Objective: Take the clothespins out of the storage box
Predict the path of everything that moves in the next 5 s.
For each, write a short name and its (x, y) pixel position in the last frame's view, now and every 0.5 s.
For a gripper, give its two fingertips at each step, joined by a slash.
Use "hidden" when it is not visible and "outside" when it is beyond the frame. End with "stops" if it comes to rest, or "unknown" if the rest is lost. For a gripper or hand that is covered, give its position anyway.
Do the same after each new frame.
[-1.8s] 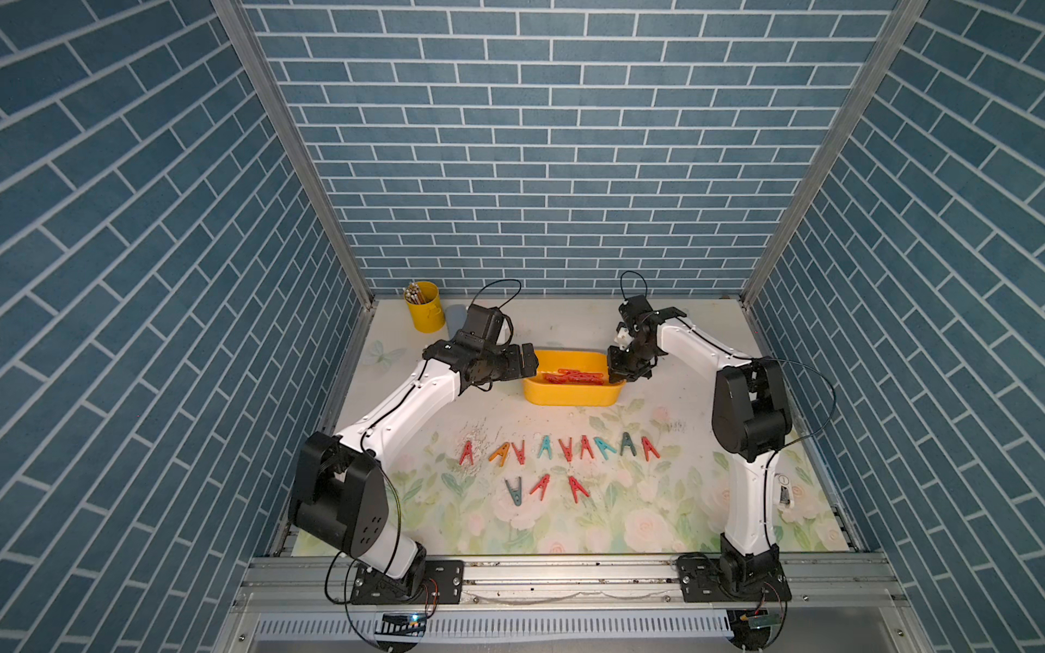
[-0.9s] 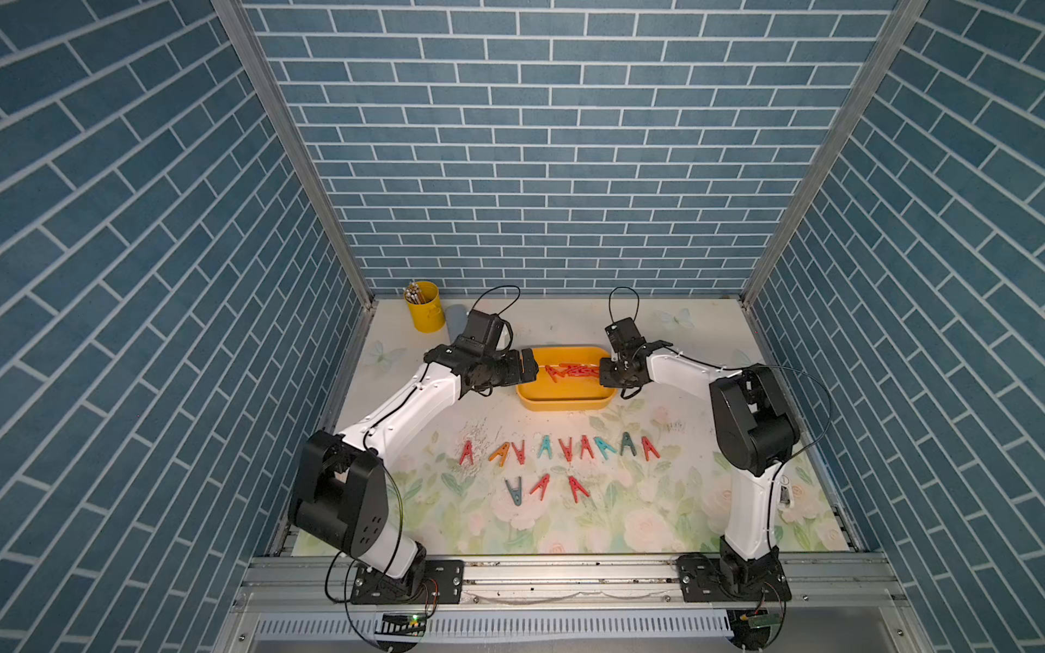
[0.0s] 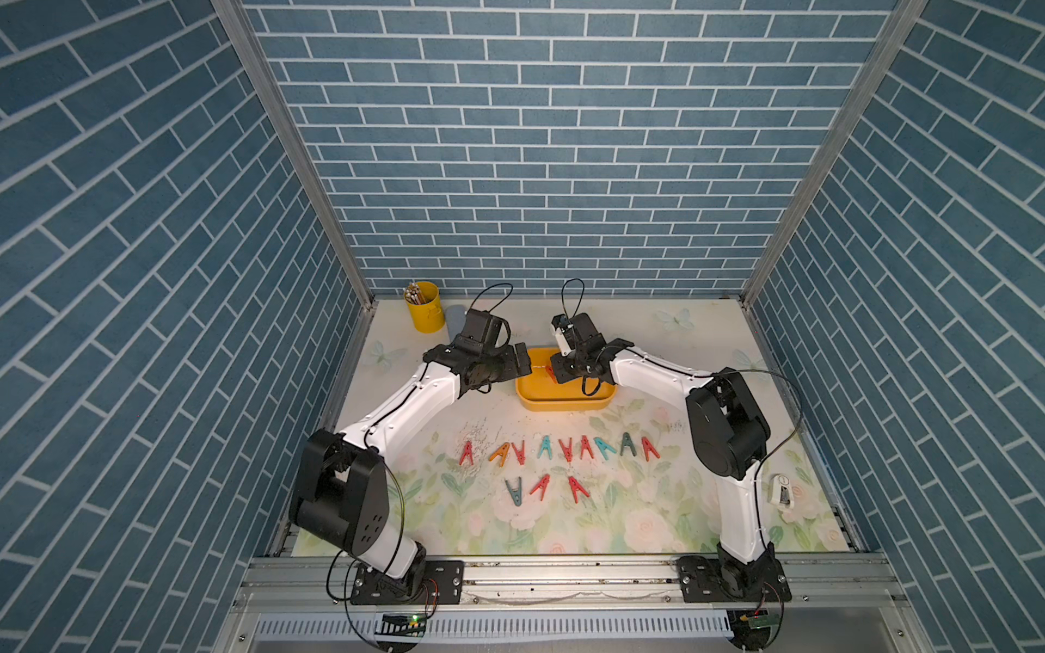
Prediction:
red clothespin: (552, 374) hidden hidden (567, 371) (578, 402) hidden hidden hidden hidden (611, 491) (611, 491)
robot's left gripper: (492, 372)/(530, 361) (488, 369)/(525, 357) (487, 369)/(524, 357) (491, 371)/(527, 361) (507, 382)/(544, 377) (521, 389)/(559, 387) (522, 390)/(560, 388) (522, 390)/(560, 388) (539, 378)/(563, 379) (555, 369)/(565, 372) (559, 372)/(566, 374)
robot's right gripper: (554, 366)/(563, 363) (548, 374)/(556, 371) (548, 379)/(549, 379) (553, 370)/(555, 370) (577, 407)/(579, 407) (595, 474)/(597, 474) (608, 500)/(610, 500) (600, 497)/(615, 495) (591, 443)/(628, 442) (598, 413)/(640, 411) (602, 399)/(642, 399)

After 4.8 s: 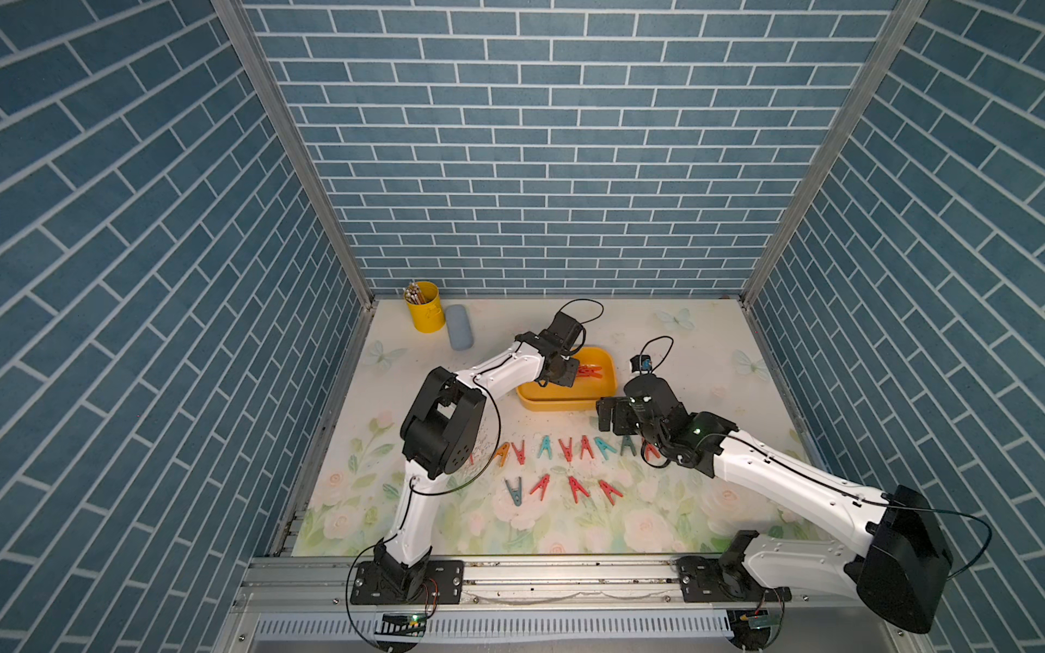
robot's left gripper: (558, 372)/(566, 374) (560, 370)/(567, 373) (563, 370)/(570, 374) (568, 372)/(571, 373) (557, 377)/(559, 378) (535, 387)/(538, 387) (496, 438)/(498, 437) (492, 489)/(495, 489) (493, 502)/(504, 501) (495, 475)/(517, 472) (511, 419)/(538, 417)
robot's right gripper: (598, 404)/(639, 402) (602, 397)/(642, 397) (603, 397)/(642, 398) (601, 397)/(641, 398) (593, 395)/(631, 396) (578, 395)/(612, 393) (556, 411)/(588, 405) (544, 413)/(576, 405) (546, 414)/(578, 406) (553, 405)/(587, 397) (575, 385)/(611, 381)

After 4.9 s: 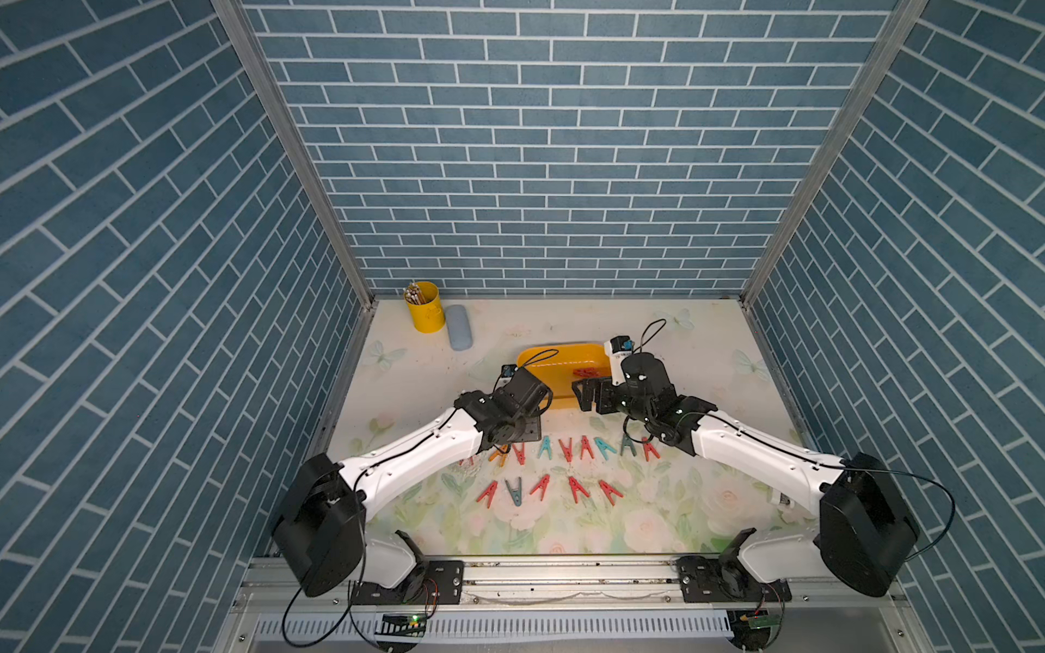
robot's left gripper: (508, 426)/(535, 424) (517, 388)/(556, 386) (511, 373)/(550, 370) (505, 367)/(545, 363) (501, 367)/(540, 363) stops
robot's right gripper: (573, 385)/(608, 381) (584, 381)/(617, 379) (578, 366)/(604, 370) (579, 364)/(601, 372) (573, 360)/(594, 367) (575, 365)/(597, 373) (567, 358)/(589, 367) (565, 361)/(587, 364) (578, 370)/(590, 367) (579, 374)/(588, 371) (582, 379)/(584, 378)

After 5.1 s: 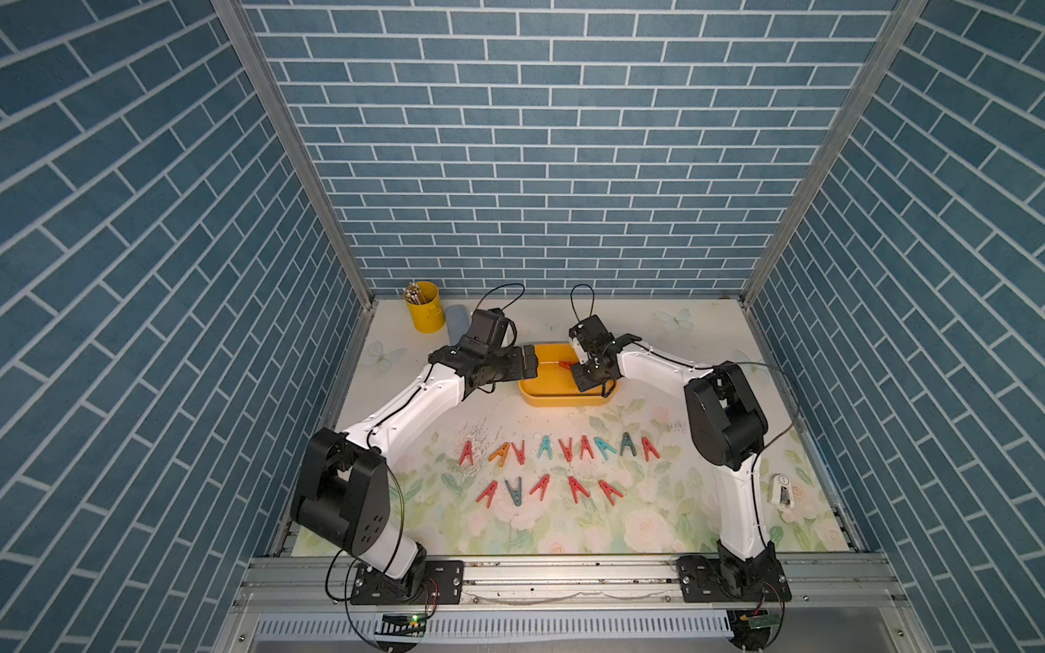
red clothespin: hidden (578, 369) hidden hidden hidden hidden (638, 488) stops
robot's left gripper: (499, 367)/(537, 362) (505, 364)/(543, 359) (518, 368)/(555, 364) (520, 366)/(557, 361) (522, 366)/(559, 361) (528, 372)/(566, 368) (548, 374)/(576, 369) (560, 373)/(583, 367) (562, 375)/(581, 369) (554, 376)/(572, 372) (552, 378)/(570, 374)
robot's right gripper: (582, 379)/(584, 378) (597, 386)/(599, 386) (620, 440)/(622, 440) (635, 486)/(637, 486) (631, 497)/(638, 496) (617, 469)/(639, 468) (606, 409)/(646, 407) (615, 382)/(653, 381) stops

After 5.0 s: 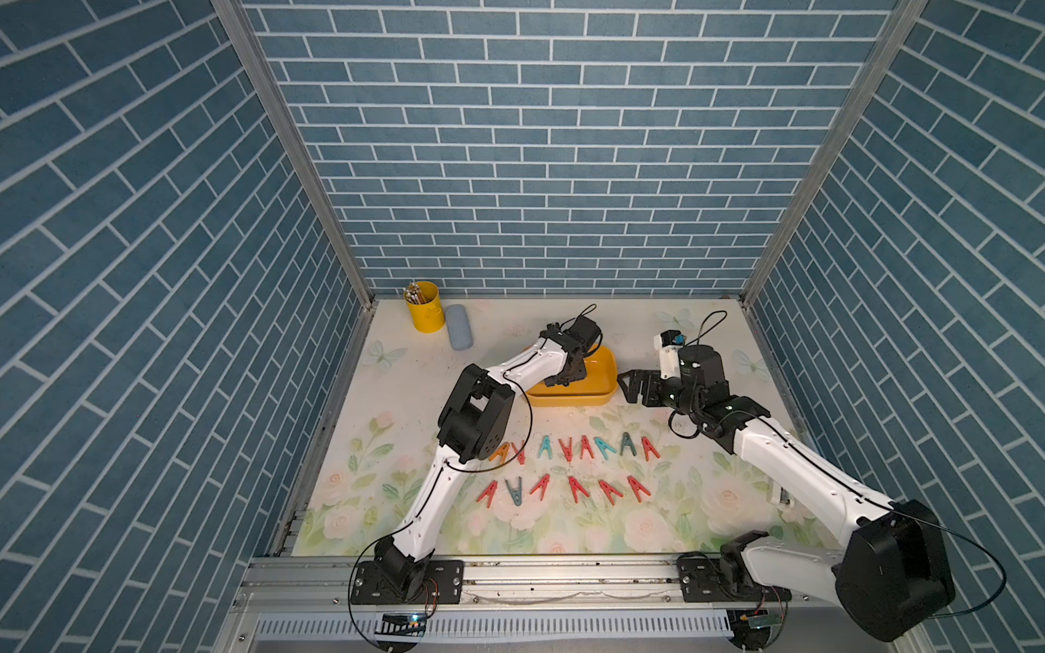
robot's left gripper: (552, 377)/(570, 373) (548, 375)/(573, 371) (556, 377)/(570, 375) (561, 376)/(563, 375) (555, 366)/(557, 366) (522, 390)/(525, 389) (471, 447)/(474, 446) (454, 492)/(457, 491) (455, 503)/(463, 500) (455, 473)/(486, 459) (480, 410)/(521, 396)
robot's right gripper: (619, 377)/(654, 378) (617, 378)/(651, 379) (617, 380)/(651, 381) (617, 380)/(651, 380) (605, 384)/(638, 382) (576, 396)/(607, 390) (552, 406)/(582, 398) (543, 411)/(573, 401) (544, 409)/(575, 399) (553, 400)/(586, 393) (576, 381)/(610, 379)

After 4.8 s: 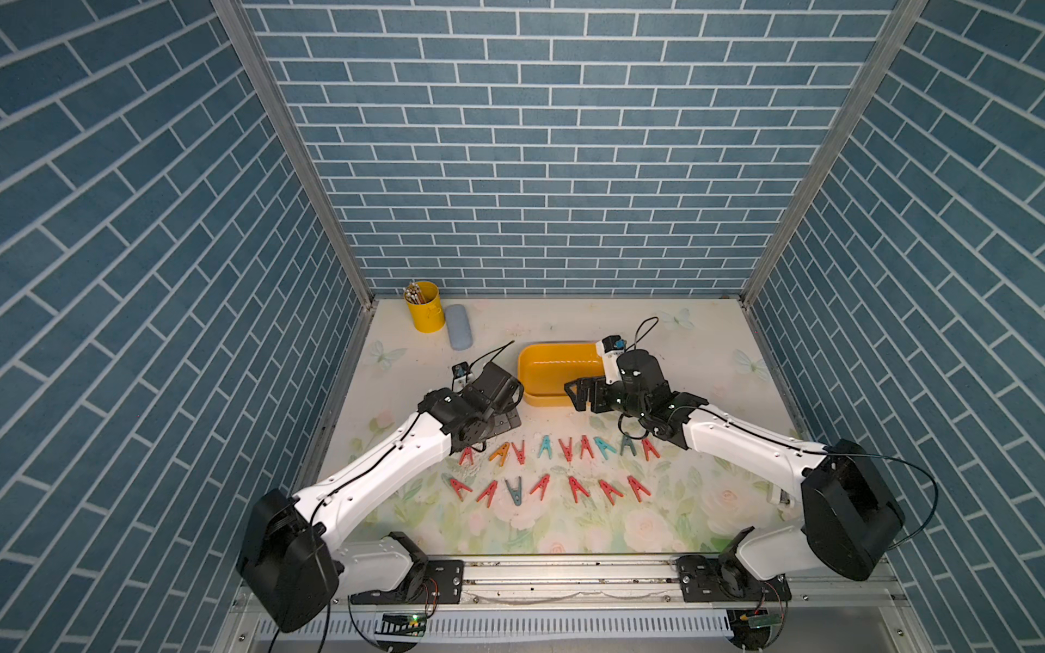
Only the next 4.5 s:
robot's left gripper: (465, 431)/(507, 414) (507, 383)/(537, 377) (513, 377)/(532, 375) (506, 383)/(537, 380) (519, 378)/(522, 377) (524, 378)/(527, 377) (532, 397)/(534, 395) (535, 394)/(538, 392) (521, 376)/(524, 375) (509, 371)/(538, 369)
robot's right gripper: (566, 386)/(599, 382) (587, 373)/(622, 373) (591, 372)/(626, 372) (591, 372)/(627, 372) (591, 372)/(626, 373) (592, 374)/(628, 375) (608, 369)/(645, 371) (614, 368)/(652, 372) stops

